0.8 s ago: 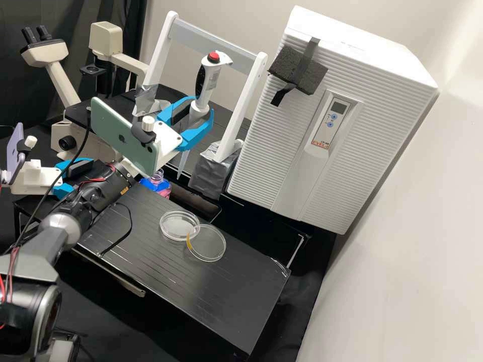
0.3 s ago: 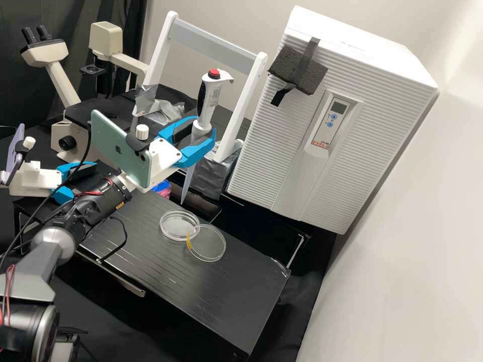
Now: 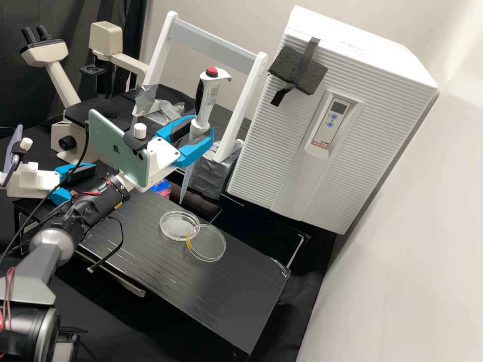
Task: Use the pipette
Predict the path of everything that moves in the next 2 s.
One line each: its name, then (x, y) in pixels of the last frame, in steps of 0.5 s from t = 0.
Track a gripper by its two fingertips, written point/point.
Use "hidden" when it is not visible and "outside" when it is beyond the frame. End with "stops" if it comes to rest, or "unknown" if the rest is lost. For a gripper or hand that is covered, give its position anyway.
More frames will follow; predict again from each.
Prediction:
white pipette with red button: (200, 123) (205, 128) (196, 103) (188, 80) (182, 66)
robot's left gripper: (86, 208)/(86, 168) (85, 209)/(86, 170) (89, 177)/(84, 141) (93, 146)/(82, 112) (93, 133)/(78, 101)
robot's right gripper: (210, 133)/(190, 118) (215, 137)/(196, 122) (215, 127)/(196, 111) (198, 82)/(176, 70) (193, 62)/(170, 53)

